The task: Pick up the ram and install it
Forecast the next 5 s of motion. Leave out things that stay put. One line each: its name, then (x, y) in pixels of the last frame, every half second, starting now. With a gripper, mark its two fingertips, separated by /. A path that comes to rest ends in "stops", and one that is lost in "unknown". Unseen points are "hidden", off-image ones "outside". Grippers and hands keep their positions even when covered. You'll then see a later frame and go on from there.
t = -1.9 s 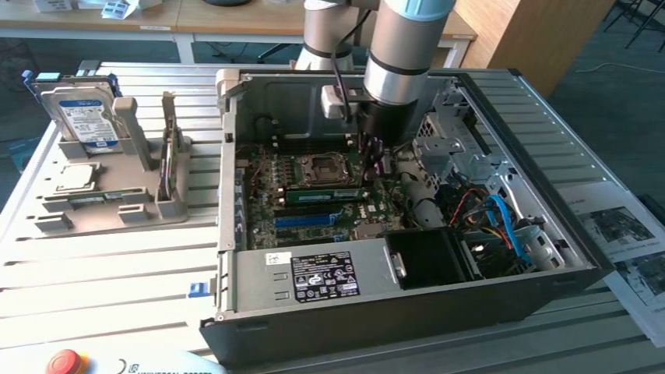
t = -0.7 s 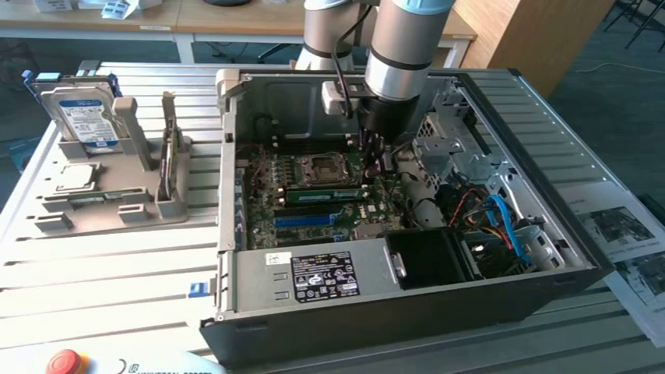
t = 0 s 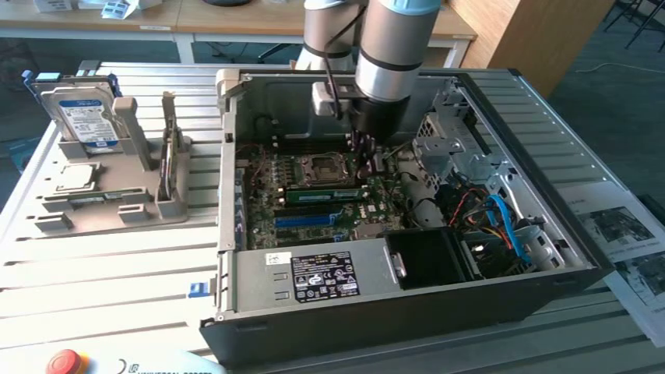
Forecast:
gripper: (358, 184)/(358, 184) (349, 185)/(349, 186) (339, 186)/(339, 187) (329, 188)/(329, 188) (319, 189)/(319, 189) stops

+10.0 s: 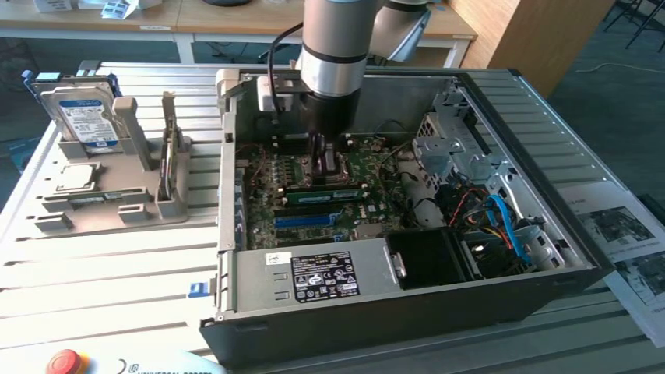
gripper: (317, 184)/(317, 184) (317, 181)/(317, 181) (317, 178)/(317, 178) (318, 174)/(318, 174) (319, 170)/(319, 170) (319, 167)/(319, 167) (319, 164)/(319, 164) (320, 162)/(320, 162) stops

